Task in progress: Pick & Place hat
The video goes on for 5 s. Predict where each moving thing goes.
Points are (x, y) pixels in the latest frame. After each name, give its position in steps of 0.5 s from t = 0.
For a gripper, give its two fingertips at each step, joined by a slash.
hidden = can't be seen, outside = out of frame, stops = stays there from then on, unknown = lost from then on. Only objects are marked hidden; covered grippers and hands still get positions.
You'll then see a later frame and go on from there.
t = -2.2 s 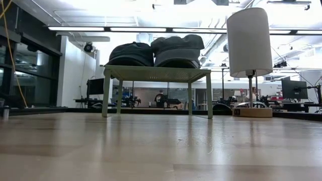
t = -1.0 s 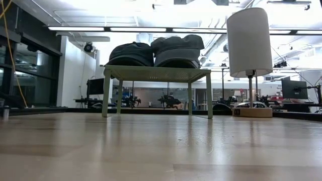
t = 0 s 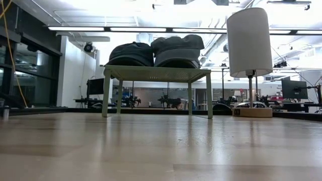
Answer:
dark navy cap: hidden hidden (124, 4) (138, 4) (161, 4) (168, 4) (168, 4) (169, 4) (169, 3) (168, 2) (175, 4)

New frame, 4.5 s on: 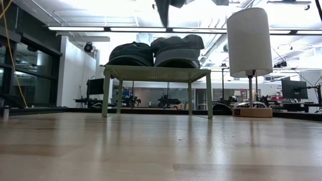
dark navy cap: (168, 2) (175, 4) (183, 6) (170, 5) (153, 3) (142, 4) (132, 8) (127, 18) (128, 26) (129, 33) (131, 36)
robot's left gripper: outside outside outside outside outside outside outside outside (122, 2)/(122, 2) (127, 12)/(127, 12) (135, 16)/(135, 16)

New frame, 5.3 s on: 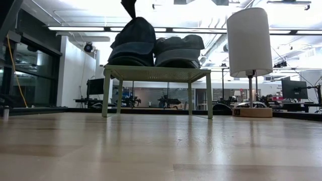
dark navy cap: (132, 38) (132, 42) (132, 44) stops
robot's left gripper: (135, 19)/(135, 19) (134, 28)/(134, 28) (138, 36)/(139, 36) (141, 34)/(142, 34) (142, 23)/(145, 23) outside outside (90, 3)/outside (91, 34)/(90, 25) (93, 56)/(93, 49) (90, 76)/(90, 69)
robot's right gripper: outside outside outside outside outside outside outside outside/(223, 4) (242, 28)/(238, 38) (245, 62)/(242, 70) (248, 71)/(246, 78)

